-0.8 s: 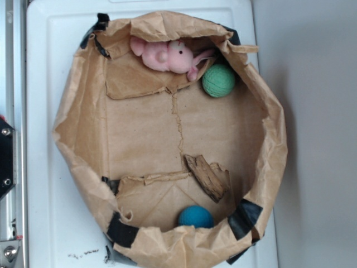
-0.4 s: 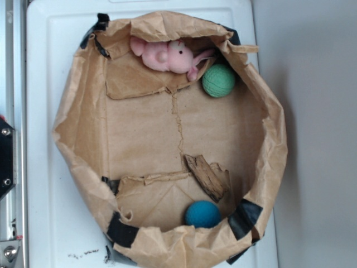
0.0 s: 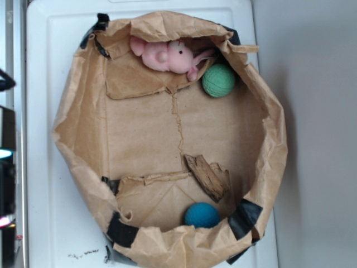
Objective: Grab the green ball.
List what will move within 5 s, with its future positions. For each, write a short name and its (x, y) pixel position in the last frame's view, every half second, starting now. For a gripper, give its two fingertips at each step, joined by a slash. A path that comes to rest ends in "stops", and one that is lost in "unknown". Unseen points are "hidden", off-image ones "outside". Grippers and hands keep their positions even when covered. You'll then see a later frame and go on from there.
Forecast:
black robot gripper: outside (109, 215)/(126, 120) (170, 193)/(192, 95) (170, 191)/(193, 94) (180, 173)/(201, 82) (188, 163)/(208, 74) (193, 152)/(213, 66) (199, 135)/(214, 59) (209, 128)/(213, 60) (218, 128)/(217, 64) (219, 127)/(218, 64)

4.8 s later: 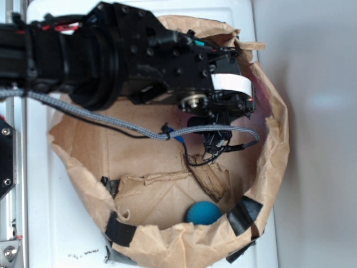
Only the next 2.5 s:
black robot gripper: (216, 128)/(218, 64) (222, 125)/(220, 63) (228, 121)/(222, 62) (231, 118)/(225, 61) (226, 109)/(223, 61) (215, 117)/(220, 59)

